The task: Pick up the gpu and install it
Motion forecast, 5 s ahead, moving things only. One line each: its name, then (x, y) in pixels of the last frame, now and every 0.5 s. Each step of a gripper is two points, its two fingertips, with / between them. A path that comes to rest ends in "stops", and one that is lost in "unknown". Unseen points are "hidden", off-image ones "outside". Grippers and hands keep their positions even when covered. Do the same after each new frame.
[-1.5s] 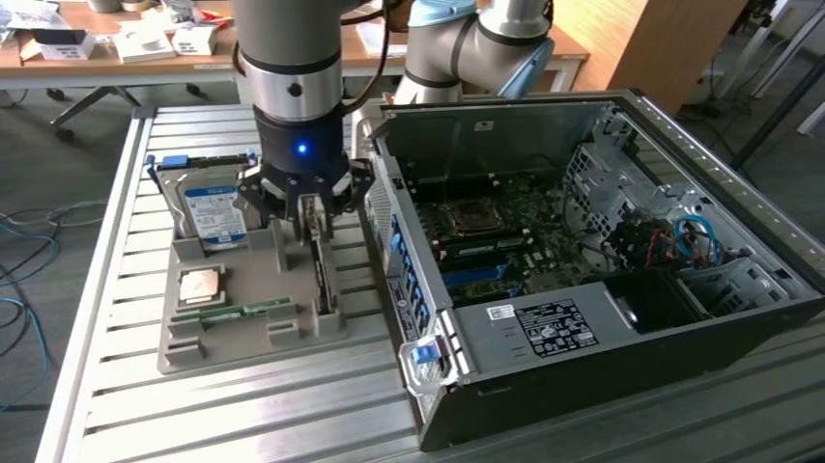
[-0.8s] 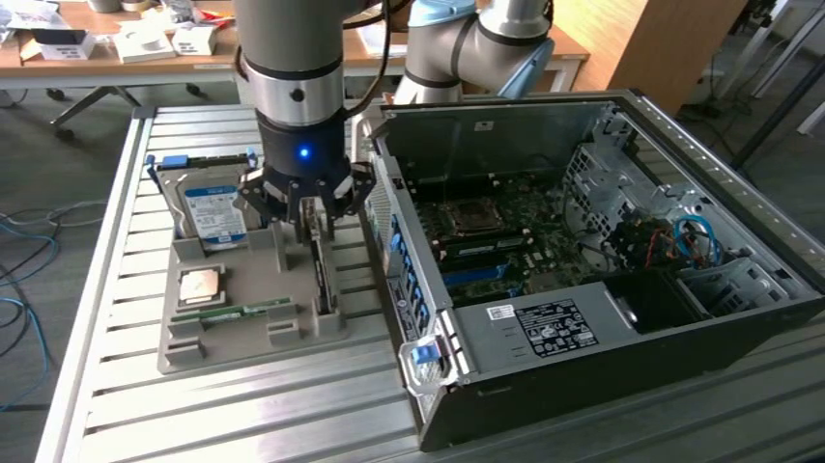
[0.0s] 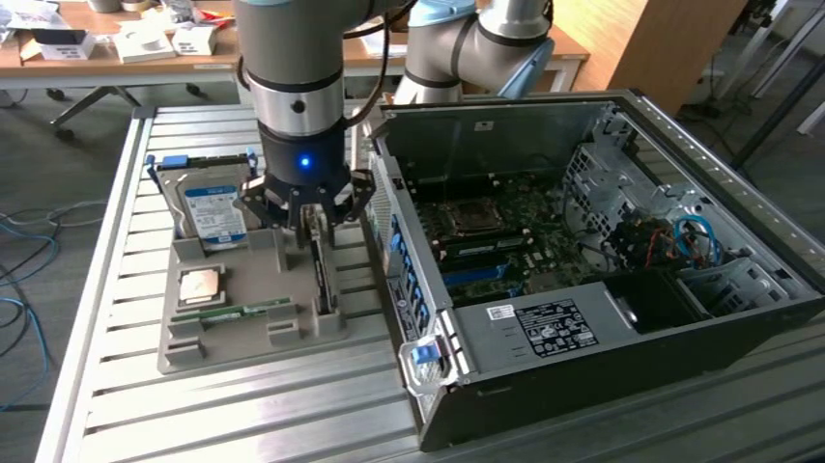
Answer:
gripper: (332, 241)/(305, 244) (332, 244)/(305, 247) (332, 247)/(306, 250) (333, 251)/(306, 253) (333, 253)/(307, 256) (333, 256)/(307, 259) stops

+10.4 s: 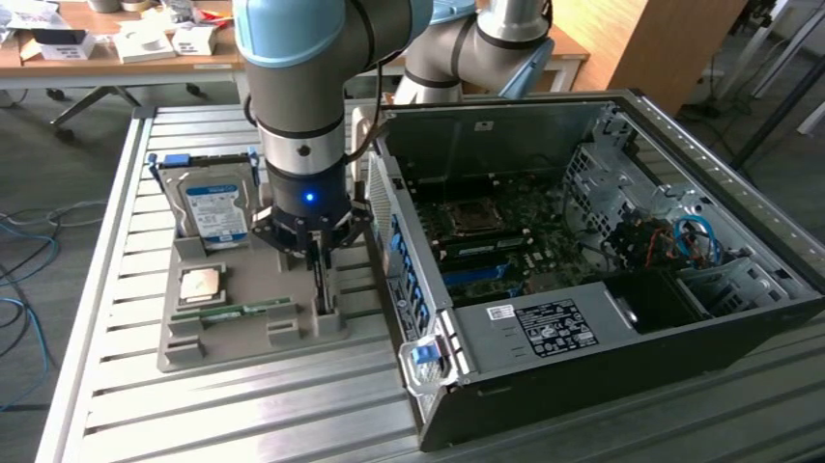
black graphics card: (318, 265) (318, 260) (317, 255) (317, 249) (316, 241) (315, 233) (314, 226) (314, 219) (314, 211) (313, 204) (313, 196)
gripper: (328, 263)/(315, 264) (328, 263)/(315, 264) (328, 261)/(315, 263) (326, 244)/(313, 245) (326, 234)/(311, 236) (325, 226)/(310, 227) (324, 219)/(310, 221) (324, 212)/(309, 213) (323, 204)/(308, 205) (323, 196)/(307, 197) (322, 188)/(306, 190)

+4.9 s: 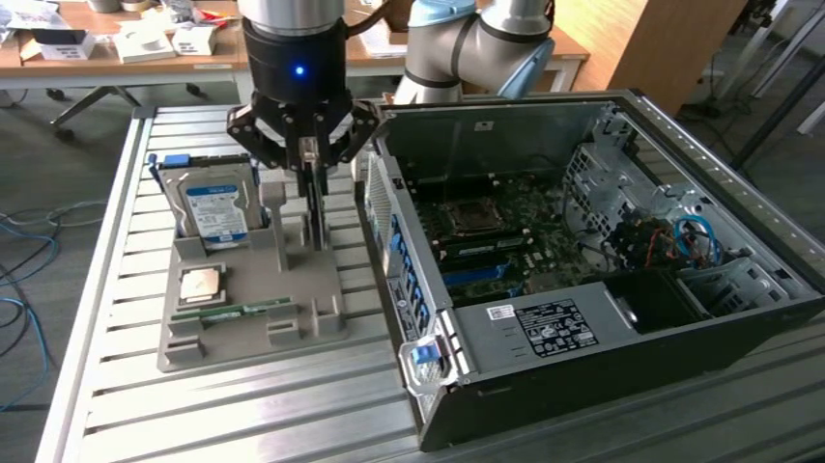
black graphics card: (313, 198) (312, 190) (312, 181) (311, 170) (310, 159) (310, 150) (309, 142) (308, 136) stops
gripper: (322, 190)/(306, 191) (321, 182)/(305, 183) (321, 172)/(304, 174) (320, 162)/(303, 164) (319, 152)/(302, 154) (318, 142)/(301, 144) (318, 133)/(299, 134) stops

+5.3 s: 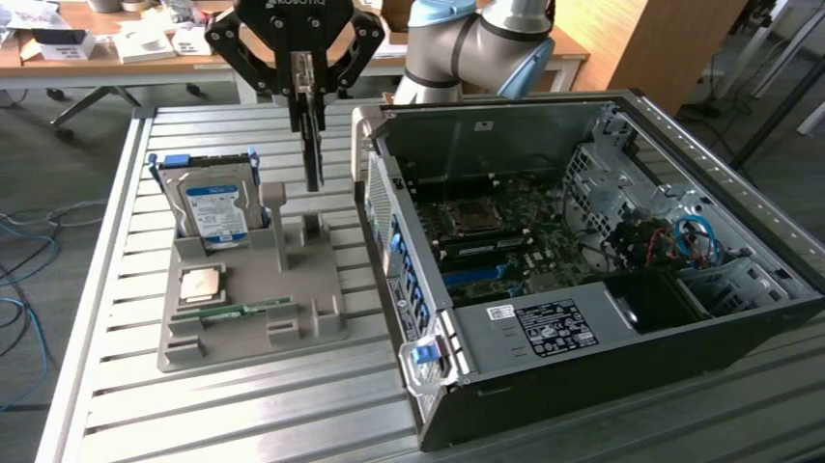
black graphics card: (308, 134) (311, 134) (320, 132) (331, 131) (346, 130) (360, 129) (374, 128) (391, 127) (408, 126) (425, 125) (442, 125)
gripper: (317, 127)/(299, 128) (320, 127)/(302, 128) (328, 126)/(310, 127) (339, 125)/(321, 126) (354, 124)/(337, 125) (367, 123)/(350, 124) (381, 122)/(363, 123) (395, 121)/(378, 122) (413, 119)/(396, 120) (430, 117)/(414, 118) (447, 116)/(431, 117)

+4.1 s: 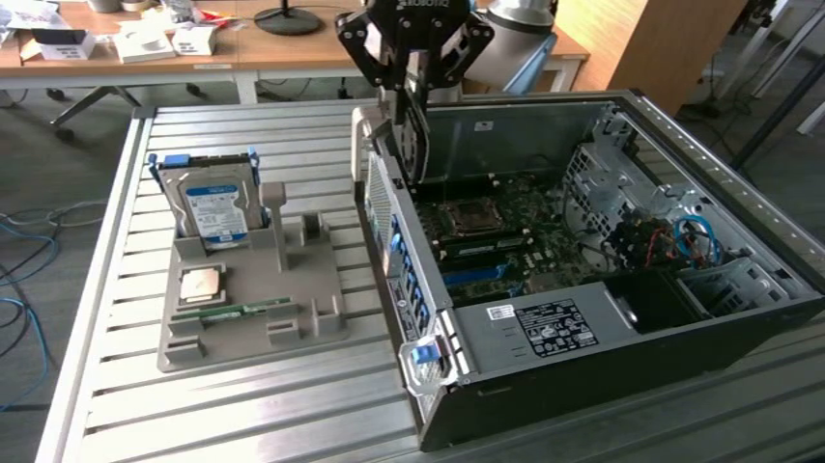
black graphics card: (411, 126) (429, 125) (446, 124) (463, 124) (481, 123) (498, 122) (516, 121) (529, 119) (540, 118) (551, 118) (559, 117)
gripper: (417, 119)/(400, 120) (434, 117)/(418, 118) (450, 116)/(434, 117) (465, 115)/(450, 115) (487, 113)/(472, 114) (503, 112)/(488, 112) (519, 110)/(504, 111) (534, 109)/(519, 110) (545, 108)/(531, 109) (555, 107)/(542, 108) (563, 106)/(550, 107)

